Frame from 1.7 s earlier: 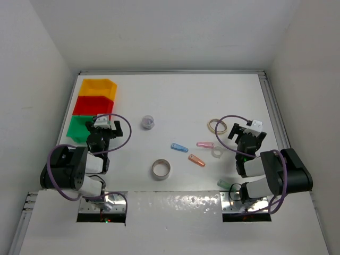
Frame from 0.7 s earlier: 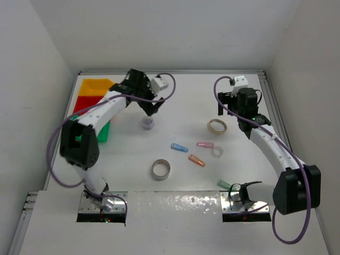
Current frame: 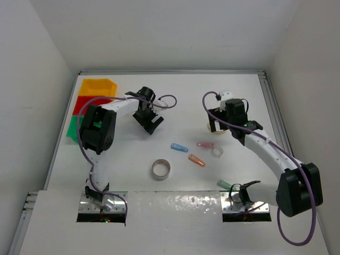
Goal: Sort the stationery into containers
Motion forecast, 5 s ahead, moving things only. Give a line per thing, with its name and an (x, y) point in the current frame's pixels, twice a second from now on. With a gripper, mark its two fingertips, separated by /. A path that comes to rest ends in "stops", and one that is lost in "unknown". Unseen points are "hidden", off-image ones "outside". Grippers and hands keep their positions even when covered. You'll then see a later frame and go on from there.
wide white tape roll: (161, 169) (161, 169) (161, 169) (161, 169) (161, 169) (161, 169) (161, 169) (161, 169) (161, 169) (158, 154) (124, 123)
robot's left gripper: (143, 124)/(152, 134) (133, 98)/(142, 102) (92, 82)/(102, 82) (95, 91)/(105, 92) (98, 94)/(108, 94) (96, 88)/(110, 88) (92, 62)/(108, 65) (162, 135)/(165, 147) (157, 157)/(159, 168) (153, 154)/(154, 156) (94, 75)/(95, 76)
robot's right gripper: (212, 123)/(230, 118) (212, 123)/(230, 117) (203, 122)/(220, 116) (199, 124)/(216, 117) (196, 120)/(213, 113) (196, 121)/(213, 114) (207, 117)/(225, 115) (216, 127)/(234, 127) (218, 138)/(237, 139) (219, 142)/(237, 144) (206, 132)/(223, 132)

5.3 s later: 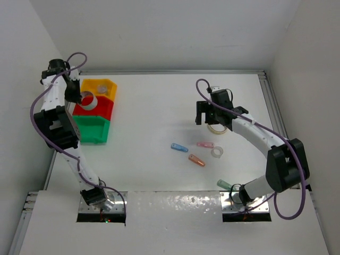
wide white tape roll: (88, 100) (93, 102) (92, 104) (93, 104) (94, 104) (94, 104) (89, 105) (84, 105) stops
robot's left gripper: (80, 102)/(82, 102) (86, 104)/(88, 104) (84, 108)/(91, 107) (84, 107)/(92, 106) (84, 101)/(95, 101) (88, 99)/(98, 99) (82, 100)/(91, 100) (75, 101)/(86, 101) (73, 99)/(85, 98) (75, 91)/(86, 91) (79, 97)/(84, 98)
robot's right gripper: (197, 120)/(213, 119) (199, 126)/(215, 125) (201, 125)/(218, 124) (202, 124)/(219, 122) (203, 125)/(221, 124) (204, 126)/(222, 125) (205, 127)/(223, 126) (206, 128)/(224, 127) (212, 128)/(224, 128) (220, 129)/(231, 131) (218, 134)/(231, 136)

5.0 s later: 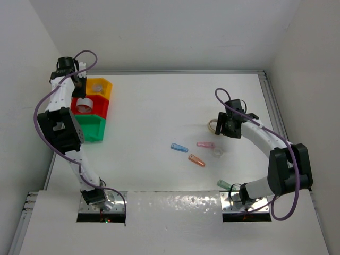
small clear tape roll: (217, 152) (217, 152) (218, 152) (214, 146) (183, 119) (168, 106) (166, 105) (145, 102) (98, 96) (97, 104) (95, 106)
robot's left gripper: (79, 97)/(84, 98) (93, 93)/(100, 93) (97, 94)/(105, 95) (128, 92)/(136, 95) (155, 96)/(162, 100) (159, 101)/(167, 105) (160, 102)/(167, 105) (156, 103)/(157, 104) (86, 96)/(88, 96) (92, 104)/(94, 104) (90, 105)/(97, 105)
robot's right gripper: (218, 134)/(231, 136) (223, 152)/(228, 154) (220, 150)/(223, 151) (221, 137)/(221, 138) (178, 104)/(178, 104) (173, 105)/(173, 105) (171, 104)/(172, 104) (162, 105)/(172, 106) (174, 109)/(188, 109) (187, 115)/(201, 116) (189, 115)/(203, 116)

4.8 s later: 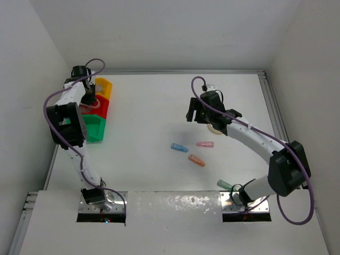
thin beige tape roll: (217, 126) (217, 126) (217, 126) (219, 127) (191, 112) (164, 106) (160, 108) (110, 99) (88, 101) (84, 101) (84, 101)
robot's left gripper: (91, 104)/(93, 104) (90, 104)/(98, 104) (93, 82)/(102, 82) (94, 83)/(103, 83) (130, 89)/(140, 92) (152, 99)/(161, 103) (154, 106)/(155, 106) (118, 97)/(120, 98) (77, 101)/(79, 101) (76, 104)/(78, 104) (76, 95)/(78, 97)
robot's right gripper: (188, 115)/(201, 117) (201, 114)/(208, 115) (226, 126)/(237, 131) (228, 132)/(229, 132) (203, 113)/(203, 113) (174, 108)/(174, 108) (171, 109)/(171, 109) (159, 107)/(177, 108) (169, 116)/(186, 115) (171, 118)/(188, 117) (174, 119)/(192, 118)

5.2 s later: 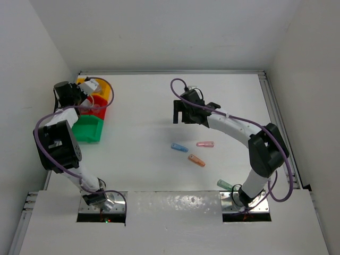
thin beige tape roll: (84, 101) (85, 106) (82, 108) hidden hidden (80, 110) (80, 110) (80, 110) (80, 110) (80, 110) hidden
robot's left gripper: (76, 93)/(78, 94) (79, 97)/(80, 98) (77, 95)/(80, 99) (74, 92)/(81, 105) (74, 93)/(82, 110) (76, 81)/(84, 90) (165, 114)/(166, 130) (178, 137)/(177, 153) (181, 144)/(181, 147) (118, 100)/(120, 104) (80, 122)/(81, 126)
robot's right gripper: (176, 119)/(193, 119) (180, 120)/(197, 120) (182, 122)/(199, 121) (182, 121)/(200, 121) (184, 122)/(202, 122) (193, 125)/(211, 125) (210, 138)/(227, 142) (218, 142)/(235, 147) (224, 141)/(241, 147) (220, 137)/(236, 142) (214, 134)/(231, 138)

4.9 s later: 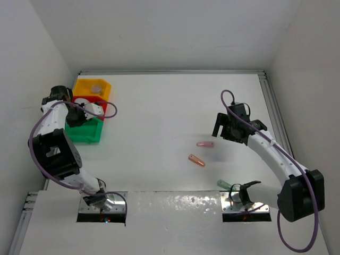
orange mini cutter: (197, 160) (197, 160) (197, 160) (197, 160) (196, 160) (195, 160) hidden (76, 122) (85, 129) hidden hidden
robot's left gripper: (81, 121)/(82, 125) (84, 118)/(86, 130) (145, 96)/(147, 107) (195, 144)/(192, 157) (195, 156)/(193, 165) (195, 159)/(194, 163) (112, 104)/(113, 109) (73, 122)/(73, 126) (76, 119)/(77, 130) (137, 88)/(139, 100) (197, 130)/(199, 144)
robot's right gripper: (214, 134)/(231, 138) (214, 134)/(231, 138) (215, 133)/(232, 138) (223, 133)/(240, 140) (227, 138)/(245, 144) (228, 139)/(245, 145) (223, 135)/(240, 141) (219, 130)/(236, 136) (221, 130)/(237, 137) (223, 130)/(240, 137) (234, 136)/(252, 145)

